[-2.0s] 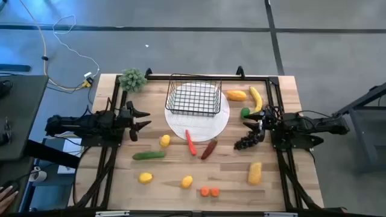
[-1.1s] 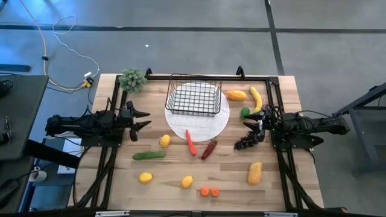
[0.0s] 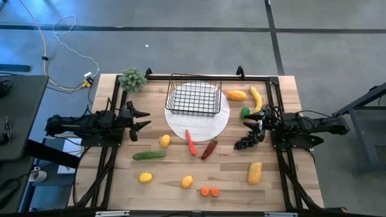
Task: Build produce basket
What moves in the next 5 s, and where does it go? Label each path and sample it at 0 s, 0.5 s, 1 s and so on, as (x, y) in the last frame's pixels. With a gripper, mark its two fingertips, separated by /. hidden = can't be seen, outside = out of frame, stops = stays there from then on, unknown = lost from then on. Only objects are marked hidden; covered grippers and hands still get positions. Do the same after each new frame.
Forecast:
robot's right gripper: (243, 122)/(243, 117) (243, 122)/(243, 117) (243, 122)/(243, 117) (243, 122)/(243, 117) (242, 123)/(243, 118) (242, 118)/(244, 113) (239, 112)/(246, 103) (237, 104)/(247, 92) (237, 98)/(246, 86) (240, 98)/(245, 85) (239, 100)/(242, 87)

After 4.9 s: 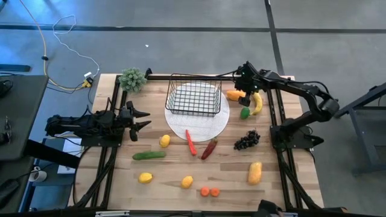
orange mango: (236, 95) (236, 95) (236, 96) (236, 96) (241, 89) (237, 81) (230, 71) (220, 68) (211, 78) (206, 85) (206, 88)
robot's right gripper: (239, 100)/(242, 87) (237, 102)/(240, 89) (237, 102)/(240, 92) (240, 100)/(243, 94) (244, 94)/(248, 88) (239, 86)/(245, 82) (226, 78)/(231, 74) (214, 73)/(219, 68) (206, 86)/(211, 81) (205, 94)/(210, 89) (206, 97)/(211, 92)

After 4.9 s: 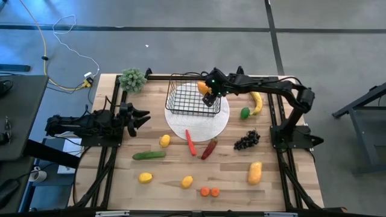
orange mango: (205, 89) (208, 88) (208, 88) (202, 91) (189, 97) (184, 100) stops
robot's left gripper: (150, 113)/(151, 117) (150, 112)/(151, 118) (149, 112)/(151, 118) (149, 112)/(151, 118) (150, 114)/(151, 120) (148, 115)/(147, 122) (152, 123)/(154, 129) (158, 127)/(163, 132) (160, 131)/(166, 135) (162, 134)/(169, 138) (163, 136)/(170, 140)
robot's right gripper: (205, 97)/(210, 91) (208, 96)/(214, 90) (207, 96)/(214, 90) (207, 96)/(214, 90) (206, 91)/(214, 84) (205, 86)/(213, 79) (208, 87)/(216, 80) stops

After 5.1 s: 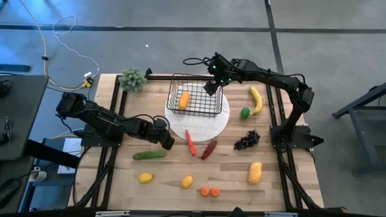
yellow lemon: hidden hidden (171, 127) (179, 107) (182, 88) (185, 82) (189, 78) (193, 84) (195, 93) (199, 102) (205, 108)
robot's left gripper: (163, 136)/(170, 141) (163, 139)/(167, 142) (170, 131)/(174, 133) (181, 106)/(184, 110) (181, 86)/(185, 90) (185, 68)/(188, 73) (187, 68)/(190, 73) (195, 83)/(198, 88) (197, 95)/(199, 99) (193, 97)/(196, 103) (192, 95)/(196, 102)
robot's right gripper: (208, 87)/(216, 80) (209, 87)/(216, 80) (213, 82)/(221, 74) (217, 75)/(227, 68) (220, 69)/(230, 62) (222, 66)/(231, 59) (222, 64)/(232, 58) (223, 65)/(233, 60) (226, 69)/(236, 64) (225, 73)/(236, 68) (227, 79)/(238, 74)

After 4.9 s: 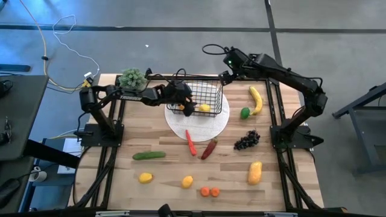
robot's left gripper: (192, 96)/(196, 103) (191, 86)/(195, 94) (177, 74)/(181, 81) (165, 69)/(170, 77) stops
robot's right gripper: (226, 77)/(237, 73) (228, 83)/(239, 79) (239, 80)/(251, 78) (246, 85)/(259, 83) (248, 99)/(260, 99) (243, 105)/(255, 108) (240, 111)/(250, 114) (240, 110)/(250, 114) (243, 110)/(248, 112) (235, 102)/(239, 104) (229, 78)/(234, 78)

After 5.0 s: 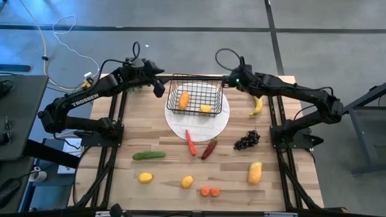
green lime: hidden (214, 78) (212, 86) (210, 93) stops
robot's left gripper: (164, 72)/(169, 79) (162, 75)/(168, 81) (164, 77)/(169, 83) (164, 86)/(168, 93) (158, 97)/(162, 104) (151, 114)/(152, 123) (148, 134)/(148, 144) (147, 148)/(147, 157) (149, 150)/(150, 160) (148, 153)/(149, 158) (155, 151)/(156, 155)
robot's right gripper: (229, 78)/(234, 78) (212, 81)/(216, 79) (208, 93)/(212, 91) (208, 95)/(213, 92) (208, 93)/(214, 90) (207, 95)/(212, 93) (206, 103)/(211, 100) (211, 104)/(216, 101) (214, 108)/(219, 104) stops

